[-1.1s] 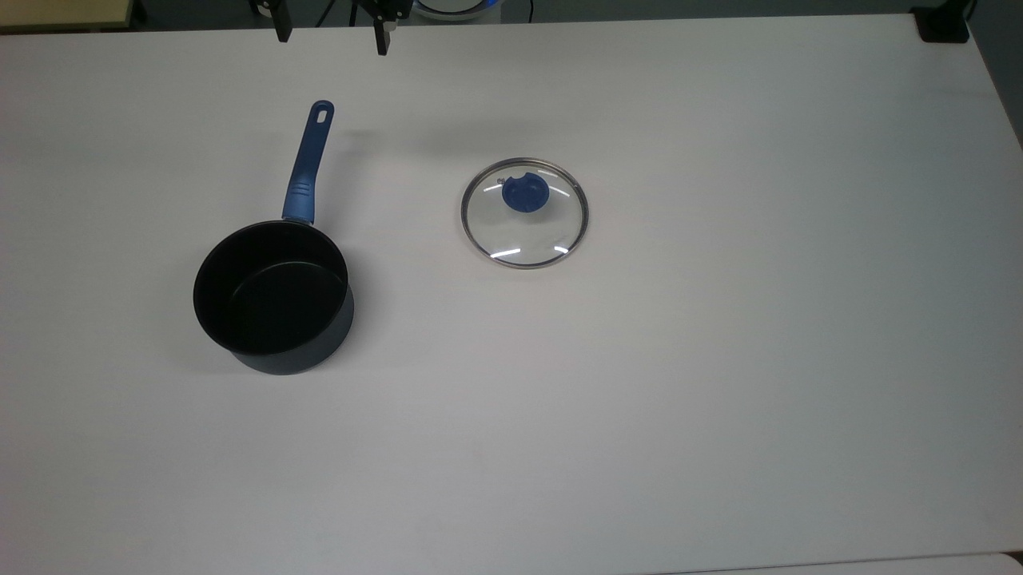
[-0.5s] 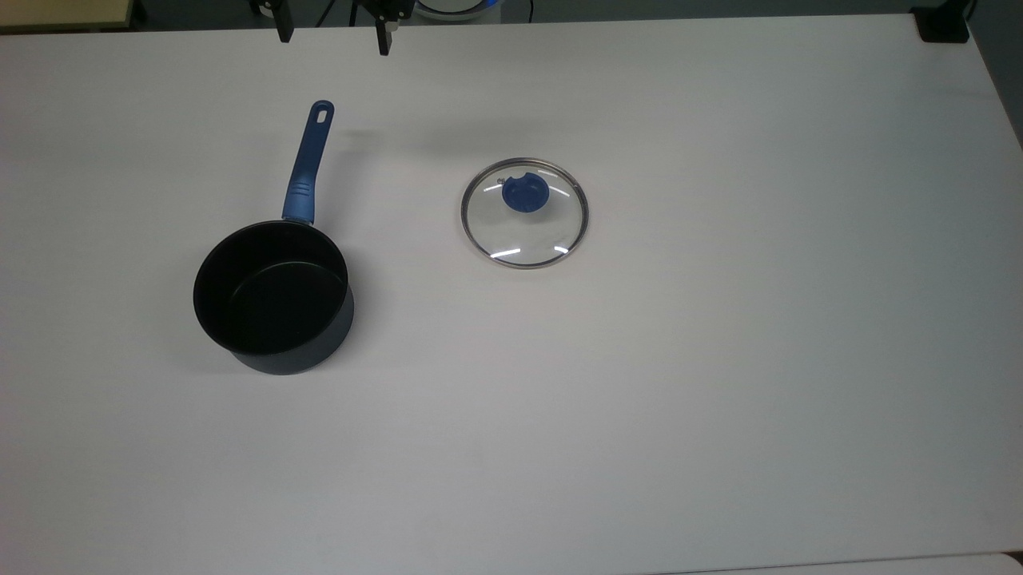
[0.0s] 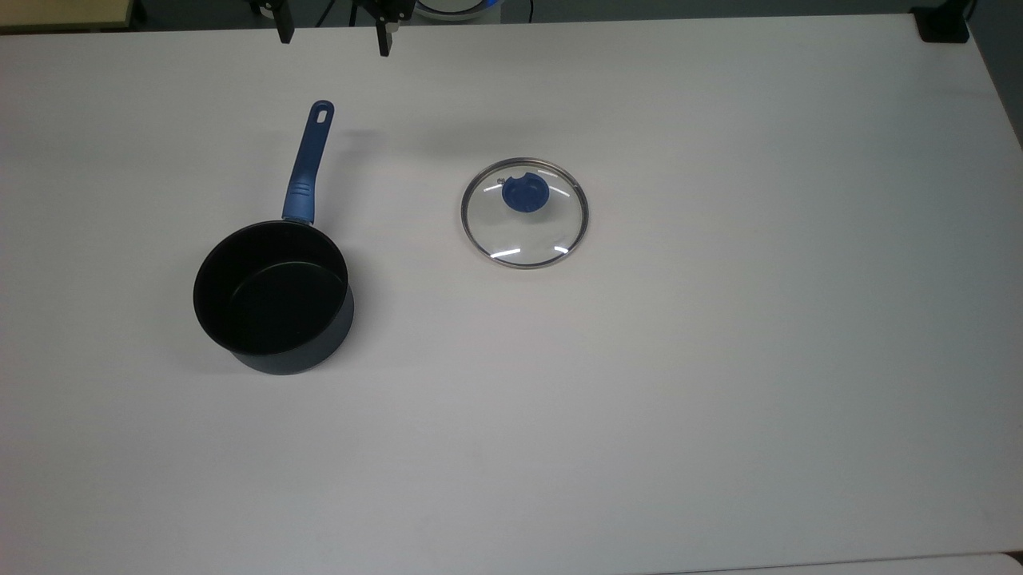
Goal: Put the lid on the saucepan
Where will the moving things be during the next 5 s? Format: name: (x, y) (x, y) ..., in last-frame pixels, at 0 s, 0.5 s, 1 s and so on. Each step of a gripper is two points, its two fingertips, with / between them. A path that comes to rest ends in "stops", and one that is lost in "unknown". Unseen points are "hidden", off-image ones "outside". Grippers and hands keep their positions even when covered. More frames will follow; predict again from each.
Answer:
glass lid with blue knob: (524, 211) (524, 211) (524, 211) (524, 211) (524, 211) (519, 208) (461, 176) (302, 172) (255, 245) (258, 274) (263, 276)
gripper: (292, 39)/(381, 51) (309, 60)/(396, 53) (408, 97)/(484, 80) (477, 160)/(546, 148) (494, 201)/(557, 194) (496, 203)/(535, 201) (454, 159)/(490, 161) (270, 153)/(309, 158) (237, 228)/(272, 236) (246, 258)/(280, 268) (235, 255)/(290, 271)

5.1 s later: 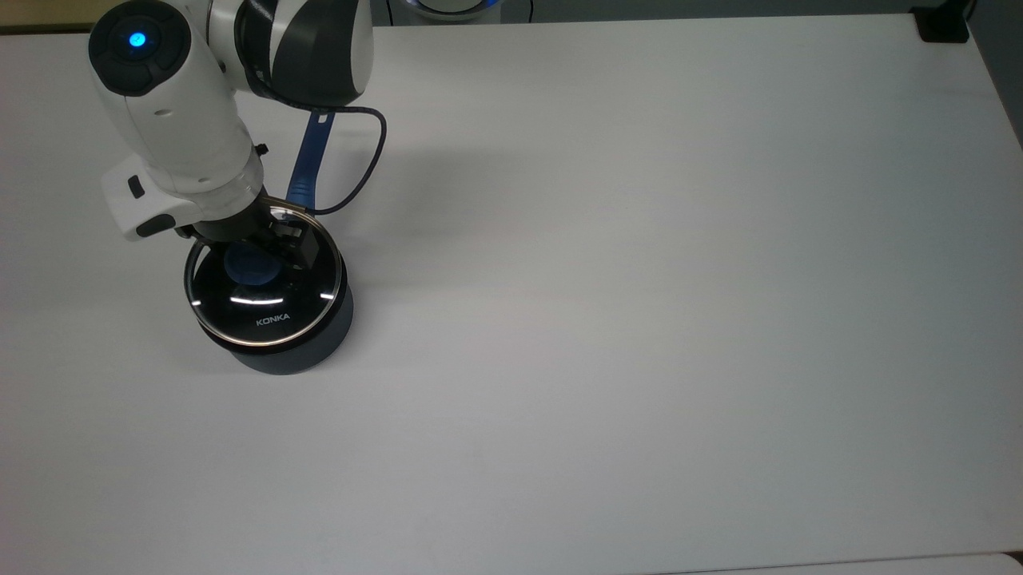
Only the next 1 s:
gripper: (230, 253)/(293, 271) (196, 216)/(271, 243) (216, 32)/(298, 60)

